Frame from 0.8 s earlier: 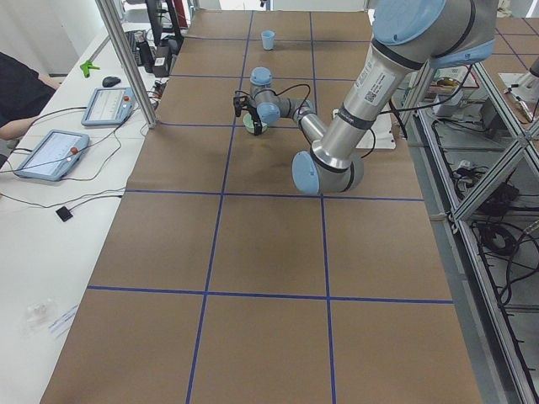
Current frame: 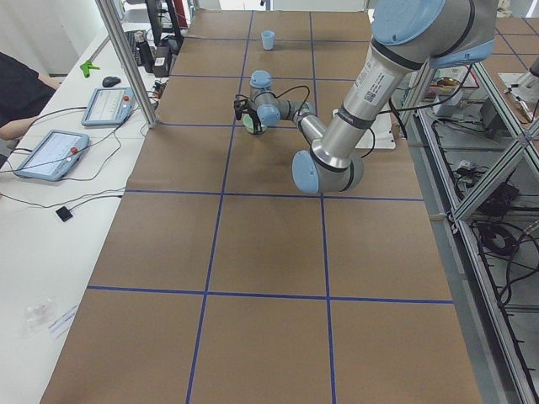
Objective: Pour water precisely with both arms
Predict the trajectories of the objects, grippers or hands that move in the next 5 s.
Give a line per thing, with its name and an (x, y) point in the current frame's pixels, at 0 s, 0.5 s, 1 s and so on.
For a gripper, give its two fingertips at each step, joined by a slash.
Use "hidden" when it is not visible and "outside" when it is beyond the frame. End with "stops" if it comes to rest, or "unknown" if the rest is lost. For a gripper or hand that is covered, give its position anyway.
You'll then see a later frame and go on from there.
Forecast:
pale green bowl: (255, 124) (253, 114) (242, 125) (231, 137) hidden hidden hidden hidden hidden (247, 229) (247, 229)
robot's left gripper: (256, 135)/(255, 130) (256, 125)/(256, 124) (243, 114)/(243, 114) (231, 142)/(231, 142) (226, 182)/(226, 181) (236, 221)/(236, 221) (241, 236)/(241, 235) (244, 241)/(244, 240) (243, 248)/(246, 231) (235, 240)/(241, 217) (214, 235)/(225, 212)
robot's right gripper: (262, 6)/(262, 1) (263, 7)/(262, 2) (265, 10)/(265, 5) (268, 11)/(267, 5) (268, 6)/outside (271, 2)/outside stops

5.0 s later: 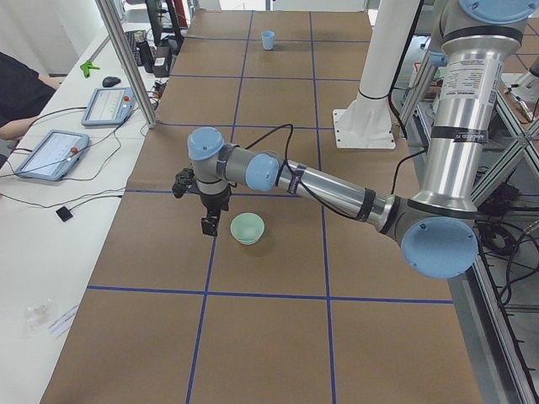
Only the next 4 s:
robot's left gripper: (214, 235)/(225, 212) (216, 266)/(225, 238) (233, 295)/(241, 265) (237, 291)/(243, 261) (240, 294)/(246, 263) (239, 291)/(245, 261) stops

